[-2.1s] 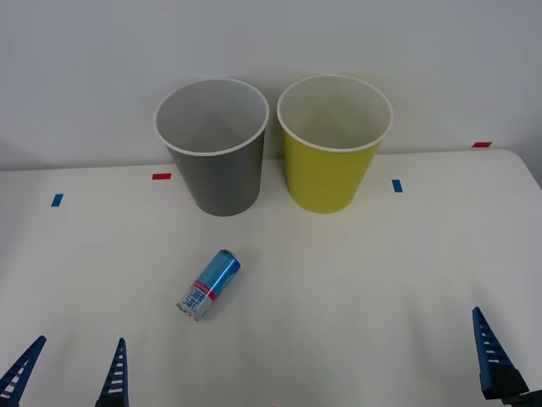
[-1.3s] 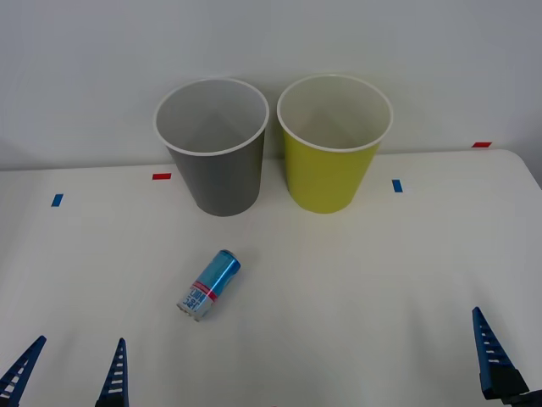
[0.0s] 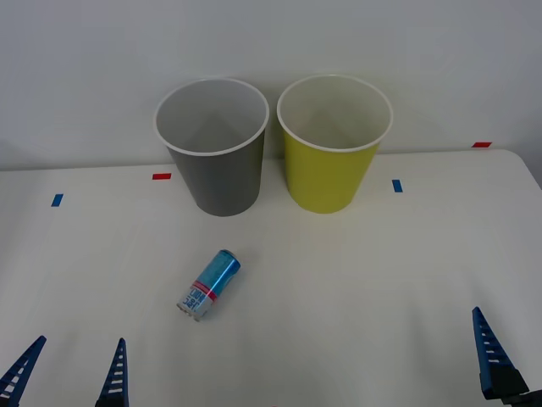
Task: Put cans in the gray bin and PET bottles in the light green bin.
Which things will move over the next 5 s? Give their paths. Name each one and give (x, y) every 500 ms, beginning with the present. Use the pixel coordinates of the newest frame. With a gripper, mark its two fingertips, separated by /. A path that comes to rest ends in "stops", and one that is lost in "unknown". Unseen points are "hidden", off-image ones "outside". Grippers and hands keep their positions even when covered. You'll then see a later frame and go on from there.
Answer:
robot's left gripper: (119, 343)/(45, 341) (124, 351)/(53, 346) (146, 344)/(82, 323) (178, 322)/(126, 289) (192, 321)/(149, 281) (200, 296)/(159, 256) (215, 282)/(170, 247) (222, 287)/(179, 251) (227, 281)/(186, 246) (241, 280)/(199, 249) (243, 292)/(202, 261)

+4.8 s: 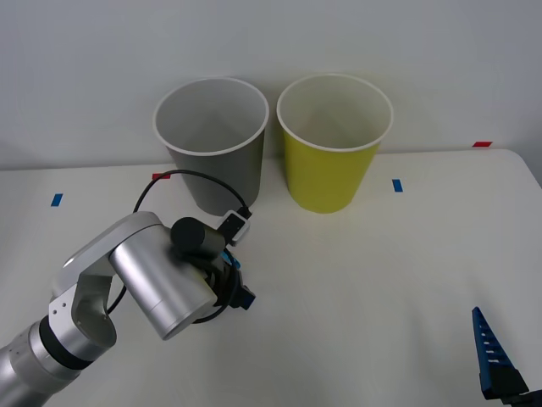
blue and white drink can: (208, 285) (208, 285) (208, 285) (210, 285) (212, 286) (218, 279) (229, 249) (217, 193) (178, 137) (147, 76) (152, 17)
robot's left gripper: (243, 288)/(201, 258) (240, 293)/(199, 263) (240, 291)/(200, 262) (231, 287)/(207, 270) (221, 279)/(219, 278) (229, 268)/(228, 267) (240, 235)/(238, 234) (226, 167)/(223, 165) (188, 118)/(185, 117) (162, 68)/(159, 66) (165, 3)/(161, 1)

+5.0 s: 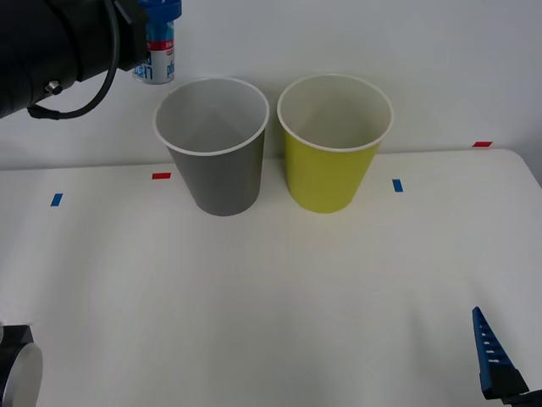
blue and white drink can: (152, 17) (180, 19) (198, 23) (202, 24) hidden hidden hidden hidden hidden hidden hidden
robot's left gripper: (165, 3)/(161, 1) outside (207, 1)/(205, 0) (213, 3)/(206, 0) (236, 13)/outside (212, 50)/(148, 26) (153, 114)/(81, 91) (100, 150)/(22, 136) (76, 211)/(0, 206) (76, 286)/(2, 285) (61, 348)/outside

